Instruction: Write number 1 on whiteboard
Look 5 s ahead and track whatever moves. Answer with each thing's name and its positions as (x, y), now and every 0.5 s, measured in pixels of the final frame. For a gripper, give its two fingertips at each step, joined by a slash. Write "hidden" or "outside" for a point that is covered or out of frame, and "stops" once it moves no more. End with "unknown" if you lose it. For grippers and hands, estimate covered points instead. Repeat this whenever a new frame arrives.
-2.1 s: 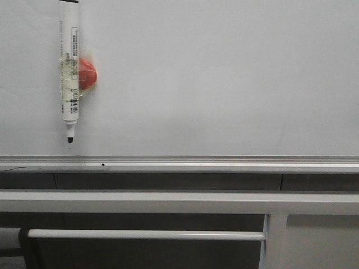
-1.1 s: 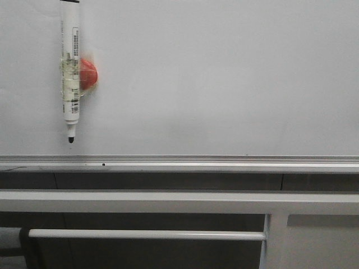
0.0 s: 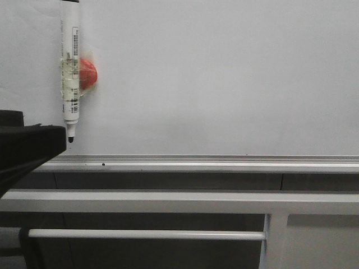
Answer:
white marker with taped red magnet: (72, 68) (72, 68) (69, 72) (66, 75) (47, 45) (44, 37) (77, 95) (89, 138) (90, 160) (90, 164) (95, 164)
left gripper: (65, 139)/(22, 123) (95, 126)/(54, 114) (90, 127)/(56, 118) (85, 128)/(58, 123) (69, 100)/(43, 95) (61, 97)/(35, 86) (76, 162)/(54, 140) (69, 203)/(54, 172) (56, 216)/(46, 183) (55, 214)/(47, 179) (58, 212)/(51, 177)

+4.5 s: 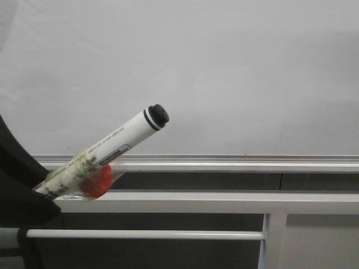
white marker with taped red magnet: (90, 164) (95, 164) (99, 164) (102, 162) (106, 157) (110, 151) (121, 131) (131, 111) (156, 93) (242, 81) (281, 81)
left gripper: (55, 214)/(47, 179) (58, 212)/(51, 177) (61, 209)/(55, 175) (64, 206)/(58, 172) (68, 202)/(62, 167) (68, 201)/(62, 165) outside outside outside outside outside
right gripper: outside outside (218, 148)/(238, 143) (172, 122)/(201, 123) (121, 118)/(164, 125) (132, 113)/(159, 113) (144, 94)/(171, 94) (157, 75)/(182, 75) (167, 60)/(191, 61) outside outside

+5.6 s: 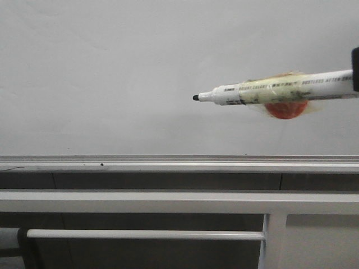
white marker with taped red magnet: (291, 90) (280, 66) (283, 41) (284, 39) (268, 105) (256, 134) (241, 177) (214, 188) (187, 165) (171, 144) (164, 141)
left gripper: outside outside outside outside outside outside outside outside (104, 162)/(99, 110) (105, 176)/(105, 122) (116, 174)/(116, 122)
right gripper: (355, 70)/(358, 73) (331, 43)/(348, 47) (333, 17)/(349, 22) (326, 15)/(343, 20) (293, 86)/(311, 89) (302, 112)/(322, 116) (294, 155)/(316, 157) (252, 166)/(274, 167) (219, 137)/(240, 139) (205, 110)/(226, 113) (200, 104)/(222, 108)

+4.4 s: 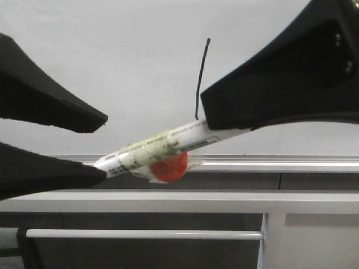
white marker with taped red magnet: (172, 145) (165, 141) (162, 136) (162, 132) (161, 128) (170, 102) (154, 66) (75, 24) (58, 40) (105, 99) (104, 90)
left gripper: (103, 177)/(103, 122) (114, 174)/(114, 122) (119, 168)/(119, 127) (120, 162)/(121, 130) (120, 160)/(120, 130) (129, 144)/(125, 114) (118, 124)/(110, 96) (65, 83)/(46, 66) (61, 92)/(39, 83) (101, 148)/(82, 137) (104, 134)/(84, 127)
right gripper: (206, 111)/(227, 114) (201, 105)/(223, 109) (198, 101)/(221, 105) (198, 98)/(220, 102) (184, 90)/(223, 102) outside outside outside outside outside outside

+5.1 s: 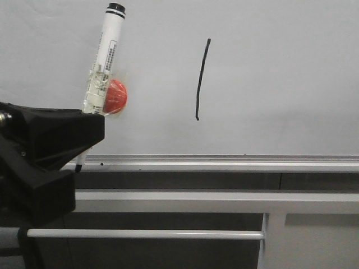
white marker with taped red magnet: (101, 85) (86, 86) (89, 83) (91, 79) (94, 77) (96, 75) (99, 74) stops
left gripper: (103, 128)/(83, 122) (90, 126)/(71, 122) (100, 131)/(84, 119) (109, 137)/(97, 117) (116, 141)/(108, 115) (118, 142)/(111, 113) (120, 141)/(114, 112) (120, 140)/(116, 111) (121, 141)/(128, 110) (63, 158)/(97, 110) (9, 182)/(70, 118)

